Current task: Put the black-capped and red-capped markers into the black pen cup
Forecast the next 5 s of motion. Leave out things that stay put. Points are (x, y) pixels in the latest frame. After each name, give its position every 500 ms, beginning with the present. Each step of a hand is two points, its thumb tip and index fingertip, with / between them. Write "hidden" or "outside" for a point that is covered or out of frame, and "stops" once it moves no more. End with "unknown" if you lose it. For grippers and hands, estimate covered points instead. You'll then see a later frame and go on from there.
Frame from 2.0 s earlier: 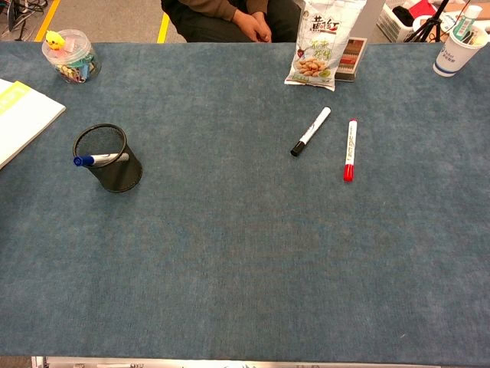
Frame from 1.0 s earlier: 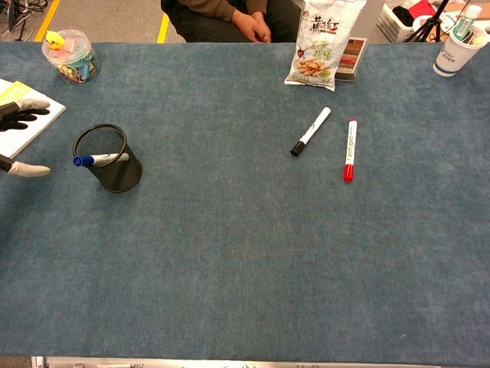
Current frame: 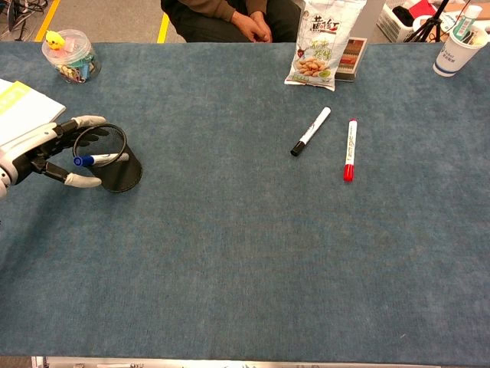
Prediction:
black mesh pen cup: (109, 157) (109, 157) (110, 152) (113, 146) (119, 147) (109, 146) (102, 144) (99, 143) (96, 142) (95, 141) (102, 141)
black-capped marker: (311, 132) (311, 132) (311, 132) (311, 132) (311, 132) (311, 132) (311, 132) (311, 132) (311, 132) (313, 131) (310, 121)
blue-capped marker: (101, 159) (101, 159) (101, 151) (105, 147) (111, 150) (102, 149) (94, 148) (91, 147) (88, 145) (87, 144) (94, 143)
left robot hand: (100, 182)/(105, 120) (116, 176)/(121, 126) (118, 167)/(119, 122) (122, 165)/(125, 115) (127, 171)/(132, 112) (118, 171)/(124, 111) (111, 169)/(115, 110) (108, 168)/(113, 109) (106, 166)/(111, 107) (105, 165)/(110, 106) (111, 164)/(116, 106)
right robot hand: outside outside outside outside (344, 145)/(326, 124) (321, 148)/(305, 131) (306, 152)/(293, 136) (302, 155)/(290, 140) (301, 154)/(293, 142) (302, 152)/(297, 143) (295, 137)/(292, 129)
person's left-side hand: (265, 33)/(264, 41) (261, 34)/(260, 41) (262, 27)/(262, 36) (264, 18)/(267, 27) (262, 14)/(267, 23) (259, 16)/(265, 27) (260, 19)/(265, 31) stops
person's right-side hand: (266, 32)/(270, 41) (266, 33)/(270, 41) (264, 27)/(264, 40) (259, 16)/(253, 35) (251, 8)/(248, 30) (250, 10)/(251, 35) (252, 14)/(260, 39) (254, 16)/(264, 41) (255, 18)/(265, 41) stops

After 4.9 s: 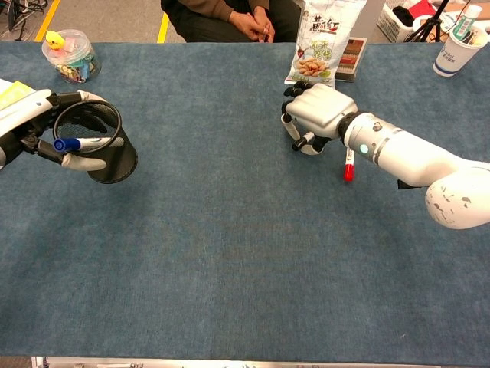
black mesh pen cup: (96, 140) (126, 143) (164, 146) (189, 144) (189, 137) (184, 134) (173, 133) (165, 133) (162, 135) (157, 134) (152, 132)
black-capped marker: (317, 129) (281, 90) (232, 58) (188, 59) (178, 91) (181, 128) (163, 130) (152, 132) (149, 134) (144, 132) (139, 130)
blue-capped marker: (88, 143) (117, 144) (156, 147) (181, 143) (182, 137) (179, 136) (165, 134) (156, 135) (154, 136) (149, 136) (144, 133)
left robot hand: (106, 164)/(110, 106) (134, 165)/(140, 108) (171, 168)/(177, 109) (196, 164)/(200, 106) (198, 158)/(201, 100) (192, 154)/(196, 97) (179, 154)/(184, 97) (171, 155)/(176, 98) (168, 157)/(173, 100) (163, 155)/(169, 98) (159, 153)/(164, 96)
right robot hand: (301, 147)/(298, 140) (272, 98)/(270, 86) (222, 54)/(224, 38) (175, 50)/(179, 33) (164, 79)/(161, 53) (191, 102)/(168, 48) (298, 112)/(282, 78) (377, 136)/(363, 117) (385, 164)/(372, 148) (370, 169)/(356, 155) (355, 170)/(343, 158)
person's left-side hand: (259, 22)/(266, 34) (257, 20)/(263, 31) (256, 18)/(263, 30) (256, 17)/(263, 29) outside outside outside (269, 28)/(267, 35) stops

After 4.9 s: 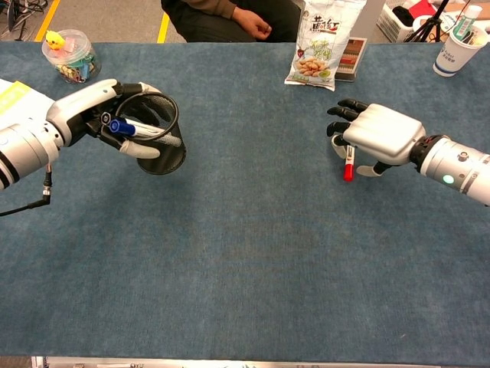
black mesh pen cup: (152, 132) (149, 132) (148, 131) (147, 130) (153, 131) (168, 133) (181, 133) (183, 131) (180, 137) (176, 147) (173, 152)
black-capped marker: (139, 130) (136, 130) (135, 129) (134, 128) (141, 129) (156, 130) (170, 131) (174, 131) (171, 135) (165, 145) (162, 150)
red-capped marker: (351, 149) (349, 149) (350, 150) (353, 144) (325, 105) (250, 38) (189, 62) (179, 106) (178, 133) (174, 145) (169, 150)
blue-capped marker: (145, 133) (142, 133) (140, 133) (139, 132) (145, 132) (161, 133) (175, 134) (179, 136) (177, 143) (173, 152) (168, 156)
left robot hand: (159, 153)/(165, 97) (156, 153)/(162, 96) (155, 152)/(161, 95) (153, 151)/(160, 95) (160, 151)/(166, 95) (175, 153)/(181, 97) (189, 154)/(194, 97) (190, 153)/(195, 95) (188, 158)/(192, 102) (182, 168)/(192, 116) (170, 172)/(184, 109)
right robot hand: (357, 170)/(344, 157) (350, 170)/(338, 161) (351, 170)/(340, 161) (350, 160)/(341, 153) (320, 114)/(314, 102) (251, 40)/(248, 19) (185, 61)/(182, 40) (174, 87)/(154, 34) (221, 77)/(205, 12) (285, 54)/(281, 0) (317, 42)/(318, 0)

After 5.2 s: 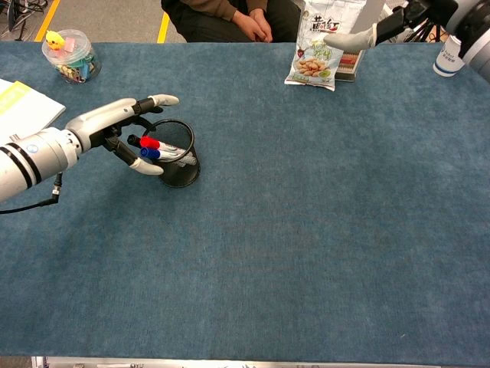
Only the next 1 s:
left robot hand: (163, 171)/(178, 100) (93, 149)/(112, 72) (15, 129)/(9, 34)
right robot hand: (324, 39)/(325, 0) (415, 51)/(417, 0) outside

